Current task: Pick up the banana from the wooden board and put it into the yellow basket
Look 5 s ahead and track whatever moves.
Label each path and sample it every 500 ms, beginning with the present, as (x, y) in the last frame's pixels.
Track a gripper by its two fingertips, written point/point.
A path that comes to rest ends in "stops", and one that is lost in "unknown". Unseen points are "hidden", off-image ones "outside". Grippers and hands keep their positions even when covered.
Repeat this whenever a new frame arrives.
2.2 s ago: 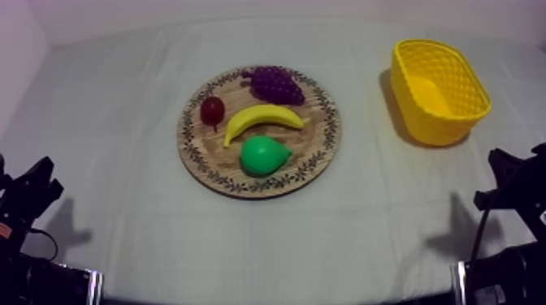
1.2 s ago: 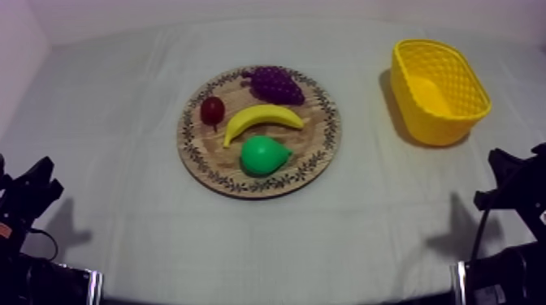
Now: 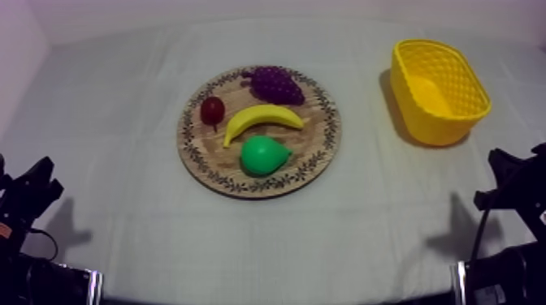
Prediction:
robot's right gripper: (493, 154)/(493, 153) (493, 154)/(493, 153) (493, 148)/(494, 147) (508, 91)/(509, 91) (493, 18)/(493, 17) outside outside outside (292, 12)/(292, 11) (290, 31)/(290, 30) (290, 28)/(290, 27)

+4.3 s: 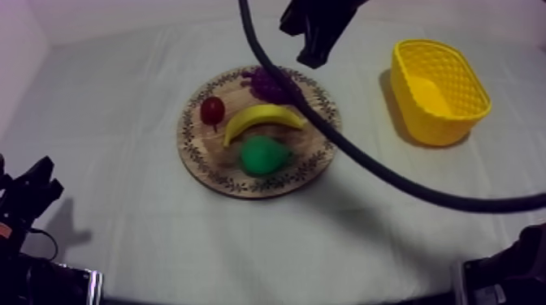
yellow banana: (262, 118) (262, 118) (262, 118) (262, 118) (262, 118) (262, 118) (262, 118) (261, 115) (269, 77) (323, 13) (408, 9)
robot's right gripper: (288, 28)/(288, 28) (291, 28)/(291, 27) (288, 29)/(289, 25) (282, 59)/(291, 12) (269, 88)/(275, 43) (258, 117)/(261, 80) (258, 126)/(260, 93) (259, 123)/(260, 100) (260, 102)/(261, 84) (315, 14)/outside outside

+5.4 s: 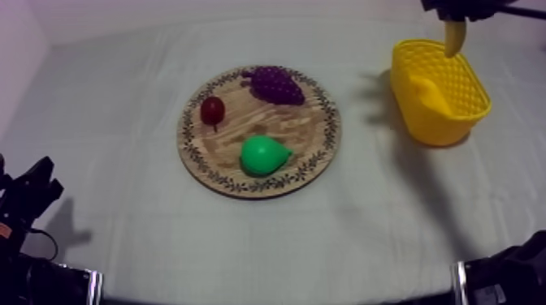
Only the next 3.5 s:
yellow banana: (455, 21) (451, 46) (447, 70) (443, 89) (436, 99) stops
robot's right gripper: (438, 15)/(456, 11) (458, 38)/(475, 37) (447, 77)/(465, 75) (456, 73)/(472, 71) (485, 74)/(486, 74) (492, 130)/(492, 130) (494, 153)/(495, 153) (494, 155)/(495, 155)

